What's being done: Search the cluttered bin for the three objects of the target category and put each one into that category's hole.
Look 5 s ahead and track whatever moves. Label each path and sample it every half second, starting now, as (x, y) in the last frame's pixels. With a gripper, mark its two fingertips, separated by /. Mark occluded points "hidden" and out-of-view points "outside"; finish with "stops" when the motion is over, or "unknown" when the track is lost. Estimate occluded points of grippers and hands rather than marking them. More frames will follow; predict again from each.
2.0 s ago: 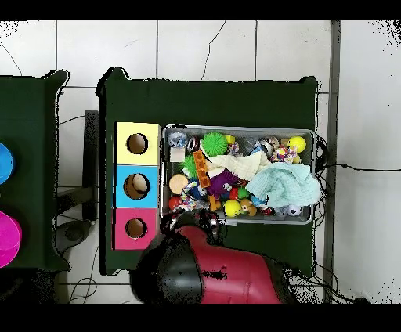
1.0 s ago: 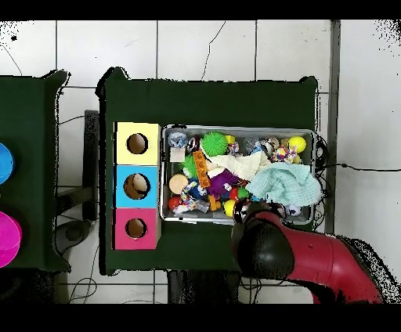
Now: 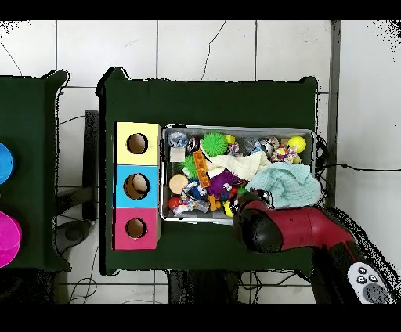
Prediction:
small brown plush animal: hidden hidden hidden hidden hidden (246, 206) (242, 206) (238, 205) (237, 204) (238, 204) (240, 200)
yellow smiley ball: (232, 209) (232, 209) (230, 208) (227, 208) (226, 208) stops
gripper: (242, 192)/(254, 189) (243, 195)/(255, 191) (237, 198)/(248, 193) (227, 195)/(237, 189) (239, 194)/(249, 189) (252, 198)/(263, 194) (239, 200)/(249, 195) (233, 202)/(243, 197) (235, 202)/(240, 199) (240, 202)/(241, 201) (246, 198)/(247, 197)

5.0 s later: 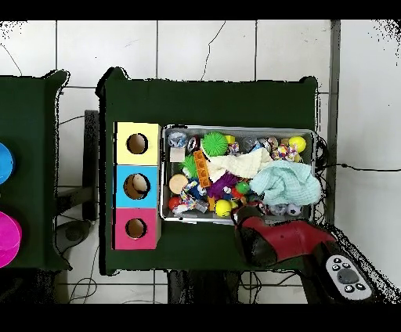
small brown plush animal: (240, 200) (237, 191) (213, 189) (181, 190) (149, 194) (140, 193) (144, 197) (148, 201) (159, 211) (163, 226) (158, 232)
multicolored spiky caterpillar toy: (233, 191) (229, 181) (214, 177) (186, 178) (163, 188) (156, 186) (155, 186) (156, 186) (166, 198) (170, 212) (168, 217)
gripper: (246, 198)/(247, 197) (240, 186)/(241, 186) (215, 180)/(216, 180) (184, 186)/(186, 185) (153, 193)/(155, 192) (140, 193)/(142, 192) (148, 192)/(150, 191) (151, 194)/(152, 193) (164, 205)/(165, 205) (166, 222)/(167, 222) (160, 228)/(161, 228)

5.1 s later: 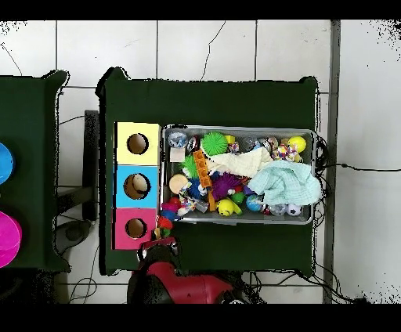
small brown plush animal: (157, 233) (157, 233) (156, 231) (150, 230) (144, 231) (143, 231) (142, 231) (140, 230) (138, 229) (135, 229) (132, 231)
gripper: (160, 228)/(161, 228) (160, 228)/(161, 228) (158, 225)/(160, 225) (153, 225)/(154, 225) (146, 226)/(147, 226) (146, 226)/(147, 226) (145, 225)/(147, 224) (144, 223)/(145, 223) (142, 224)/(144, 224) (139, 224)/(140, 224) (135, 226)/(136, 226)

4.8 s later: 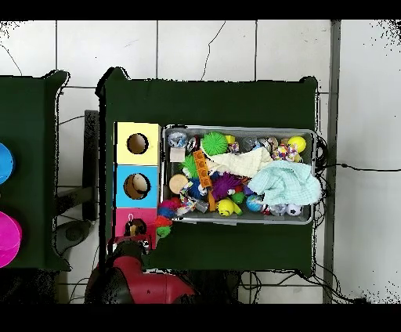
multicolored spiky caterpillar toy: (167, 217) (170, 230) (170, 239) (169, 239) (169, 239) (169, 239) (169, 239) (169, 239) (169, 239) hidden hidden
gripper: (136, 225)/(138, 225) (133, 227)/(135, 226) (127, 227)/(140, 225) (124, 224)/(137, 223) (121, 217)/(134, 216) (119, 204)/(133, 203) (116, 194)/(130, 193) (115, 184)/(129, 182) (120, 176)/(134, 175) (133, 170)/(147, 168) (144, 164)/(159, 163)

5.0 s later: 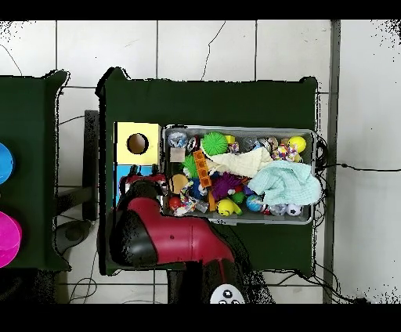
gripper: (142, 165)/(157, 164) (155, 163)/(170, 162) (167, 167)/(181, 165) (170, 176)/(184, 174) (168, 185)/(182, 183) (173, 185)/(187, 183) (188, 181)/(201, 180) (192, 175)/(205, 173) (197, 156)/(211, 153) (208, 137)/(221, 135) (213, 134)/(225, 130)

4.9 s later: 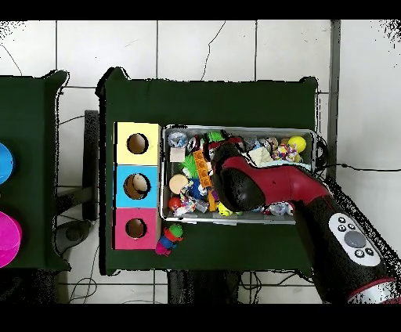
cream cloth: (240, 162) (240, 162) (240, 162) (236, 162) (229, 161) (225, 159) (224, 158) (222, 159) (221, 159) (219, 160) (217, 161)
green spiky ball: (214, 143) (213, 143) (214, 143) (223, 144) (236, 149) (242, 157) (241, 159) (239, 161) (238, 163) (236, 165) (234, 167)
purple spiky ball: (225, 186) hidden hidden (224, 186) (223, 187) (224, 187) (223, 188) (222, 188) (220, 190) (219, 190) (216, 192)
yellow block: (227, 140) (227, 140) (228, 140) hidden hidden (253, 141) stops
gripper: (213, 134)/(225, 130) (213, 138)/(225, 133) (216, 139)/(226, 133) (229, 141)/(239, 136) (244, 148)/(255, 144) (244, 167)/(255, 165) (240, 166)/(251, 164) (236, 170)/(247, 169) (233, 172)/(244, 172) (229, 175)/(240, 175) (226, 176)/(237, 176)

